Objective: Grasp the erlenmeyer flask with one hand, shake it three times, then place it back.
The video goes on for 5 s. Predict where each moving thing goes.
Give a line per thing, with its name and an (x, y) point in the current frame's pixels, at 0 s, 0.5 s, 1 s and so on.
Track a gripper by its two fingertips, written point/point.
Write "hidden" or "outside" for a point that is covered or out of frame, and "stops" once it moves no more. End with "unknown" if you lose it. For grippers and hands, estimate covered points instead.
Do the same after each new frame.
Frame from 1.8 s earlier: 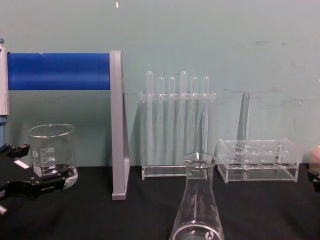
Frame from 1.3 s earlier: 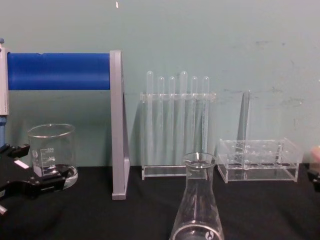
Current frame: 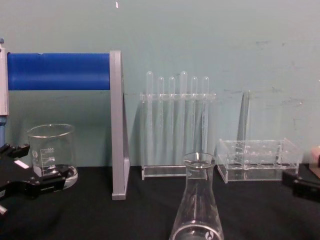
glass erlenmeyer flask: (198, 214) (198, 214) (198, 214) (198, 214) (198, 214) (198, 214) (198, 214) (198, 214) (198, 209) (203, 185) (206, 161)
robot's right gripper: (286, 174)/outside (248, 193)/(282, 174) (216, 197)/(249, 174) (192, 188)/(225, 166) (179, 180)/(211, 159) (171, 179)/(203, 158) (172, 179)/(203, 158) (179, 173)/(197, 161) (181, 172)/(196, 162) (190, 137)/(205, 129) (195, 111)/(211, 104)

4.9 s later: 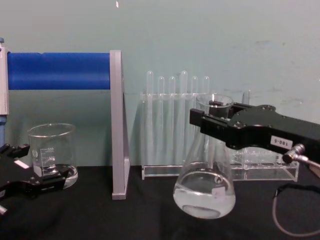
glass erlenmeyer flask: (206, 161) (206, 161) (161, 173) (122, 184) (152, 173) (199, 157) (246, 140) (259, 139) (210, 142) (152, 161) (126, 178)
robot's right gripper: (194, 112)/(210, 105) (194, 112)/(211, 106) (150, 119)/(168, 111) (100, 127)/(122, 117) (110, 123)/(131, 114) (186, 105)/(204, 99) (238, 94)/(256, 89) (256, 94)/(274, 90) (202, 96)/(219, 92) (137, 106)/(156, 99) (96, 123)/(117, 113)

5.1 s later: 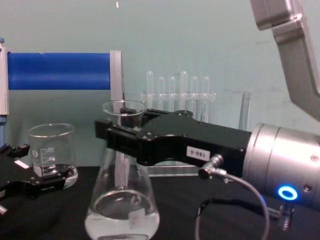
glass erlenmeyer flask: (122, 181) (186, 155) (253, 131) (224, 139) (195, 147) (156, 164) (134, 176) (159, 165) (207, 146) (246, 137) (249, 139)
robot's right gripper: (100, 123)/(121, 113) (176, 103)/(193, 96) (242, 87)/(259, 83) (261, 86)/(278, 82) (200, 94)/(218, 89) (135, 113)/(154, 105) (107, 124)/(127, 114) (136, 113)/(155, 105) (192, 98)/(209, 91) (240, 93)/(257, 88) (241, 95)/(258, 90)

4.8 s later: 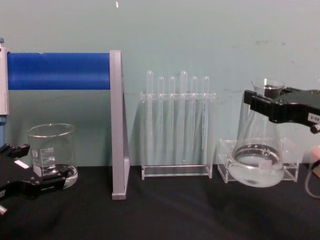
glass erlenmeyer flask: (259, 137) (233, 143) (210, 149) (203, 163) (198, 187) (196, 199) (195, 206) (194, 208) (194, 210) stops
robot's right gripper: (249, 94)/(266, 89) (223, 97)/(240, 92) (198, 101)/(215, 96) (190, 116)/(207, 110) (184, 140)/(200, 133) (180, 156)/(196, 148) (180, 161)/(196, 154) (179, 166)/(195, 159) (179, 167)/(195, 159) (173, 169)/(200, 157) (169, 172)/(204, 155)

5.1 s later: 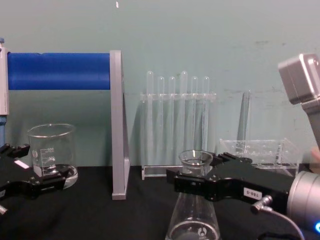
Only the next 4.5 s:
robot's right gripper: (169, 172)/(204, 155) (190, 188)/(221, 166) (240, 175)/(270, 154) (278, 143)/(318, 131) (272, 155)/(313, 139) stops

